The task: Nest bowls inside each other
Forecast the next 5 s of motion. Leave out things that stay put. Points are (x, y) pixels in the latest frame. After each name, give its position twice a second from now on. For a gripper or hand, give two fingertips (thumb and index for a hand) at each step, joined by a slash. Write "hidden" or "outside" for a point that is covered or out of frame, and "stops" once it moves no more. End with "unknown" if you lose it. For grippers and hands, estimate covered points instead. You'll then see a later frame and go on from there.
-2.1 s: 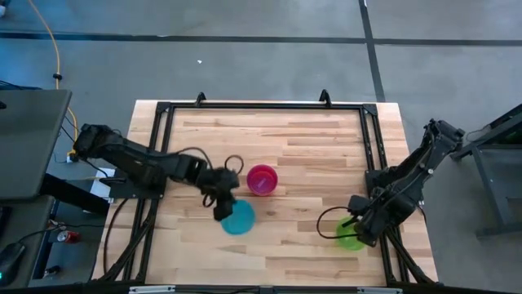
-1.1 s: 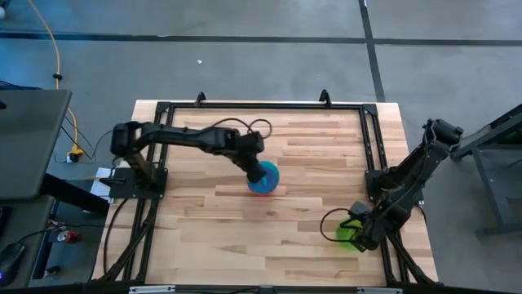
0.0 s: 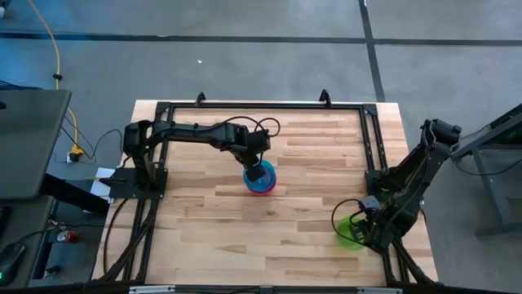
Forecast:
green bowl: (352, 233) (352, 234) (348, 234) (345, 234) (343, 236) (333, 236) (322, 232) (304, 210) (287, 188) (267, 181) (264, 183)
robot's left gripper: (254, 162)/(254, 162) (253, 164)/(253, 164) (253, 167)/(253, 167) (259, 166)/(261, 171) (259, 166)/(262, 175) (255, 151)/(257, 160) (224, 129)/(227, 139) (205, 138)/(208, 147) (200, 139)/(202, 148) stops
robot's right gripper: (365, 231)/(373, 228) (364, 231)/(372, 228) (359, 237)/(366, 235) (355, 235)/(361, 233) (357, 233)/(357, 233) (348, 232)/(348, 232) (337, 227)/(337, 227) (325, 205)/(325, 205) (303, 175)/(303, 175) (278, 174)/(278, 174) (276, 176)/(276, 176)

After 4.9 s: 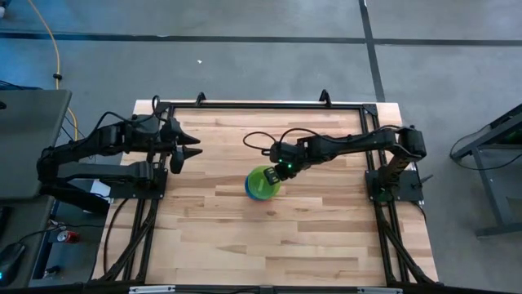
robot's left gripper: (200, 142)/(202, 150) (200, 142)/(202, 150) (200, 141)/(203, 149) (201, 140)/(203, 148) (201, 140)/(203, 148) (211, 141)/(210, 151) (210, 133)/(210, 143) (195, 125)/(195, 137) (168, 124)/(168, 137) (165, 129)/(166, 141) (169, 140)/(167, 152)
robot's right gripper: (276, 177)/(276, 177) (277, 180)/(277, 180) (282, 182)/(282, 182) (282, 183)/(282, 183) (278, 180)/(282, 178) (268, 165)/(269, 158) (289, 146)/(289, 138) (336, 136)/(336, 127) (362, 138)/(362, 131) (377, 138)/(378, 131) (366, 154)/(366, 148)

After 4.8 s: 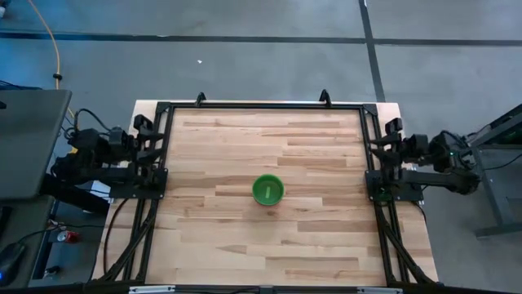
robot's left gripper: (168, 135)/(167, 147) (180, 147)/(177, 159) (189, 151)/(187, 162) (192, 153)/(191, 164) (201, 153)/(201, 163) (205, 171)/(202, 182) stops
robot's right gripper: (368, 148)/(368, 141) (352, 163)/(351, 156) (345, 160)/(344, 154) (343, 159)/(343, 153) (334, 155)/(334, 149) (327, 170)/(327, 165) stops

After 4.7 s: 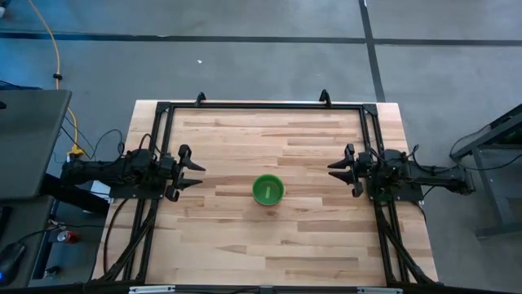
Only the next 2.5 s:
human hand: outside outside (0, 256)/(16, 245) (0, 257)/(13, 247) (0, 259)/(9, 249) (0, 260)/(5, 252)

